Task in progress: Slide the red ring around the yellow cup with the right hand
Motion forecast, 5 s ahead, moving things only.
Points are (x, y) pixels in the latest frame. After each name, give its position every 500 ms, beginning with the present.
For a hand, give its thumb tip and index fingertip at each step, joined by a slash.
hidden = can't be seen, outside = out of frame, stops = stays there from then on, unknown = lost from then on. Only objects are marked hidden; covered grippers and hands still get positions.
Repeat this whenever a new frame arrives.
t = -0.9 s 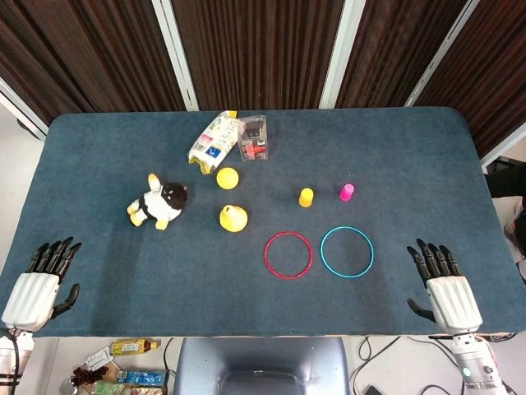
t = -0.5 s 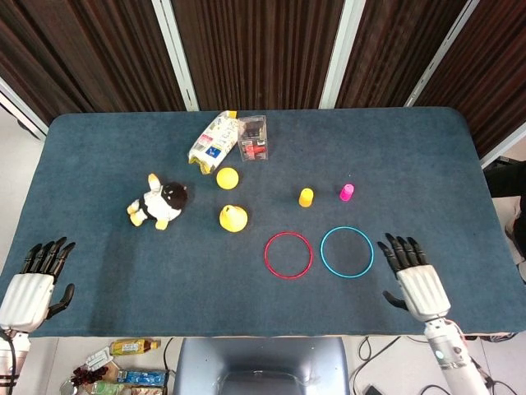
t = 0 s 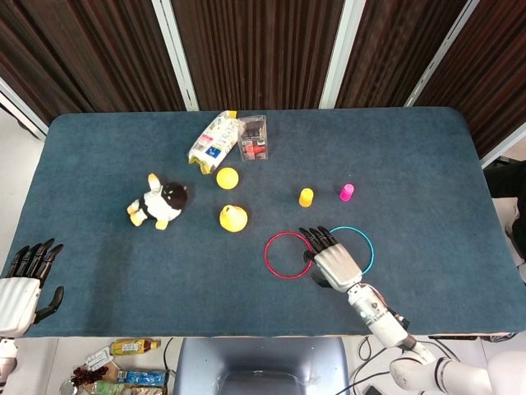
red ring: (288, 255) (288, 255) (287, 255) (287, 253) (287, 253) (284, 249) (288, 229) (308, 205) (314, 202) stops
right robot hand: (307, 253)/(300, 229) (296, 261)/(287, 237) (295, 260)/(286, 237) (294, 260)/(285, 237) (293, 259)/(284, 237) (292, 257)/(284, 236) (296, 238)/(290, 216) (315, 213)/(312, 192) (323, 216)/(319, 192) (328, 256)/(318, 227) (349, 276)/(344, 245)

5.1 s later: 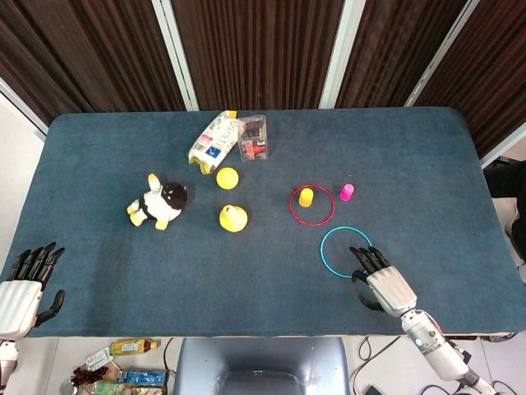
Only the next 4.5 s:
blue ring: (347, 252) (347, 252) (348, 253) (348, 253) (351, 251) (351, 249) (346, 241) (346, 218) (357, 190) (358, 193)
right robot hand: (353, 279)/(350, 248) (364, 263)/(362, 232) (362, 264)/(360, 234) (361, 264)/(358, 235) (359, 264)/(357, 235) (358, 264)/(355, 235) (356, 256)/(354, 226) (357, 235)/(355, 204) (366, 203)/(366, 176) (367, 202)/(368, 178)

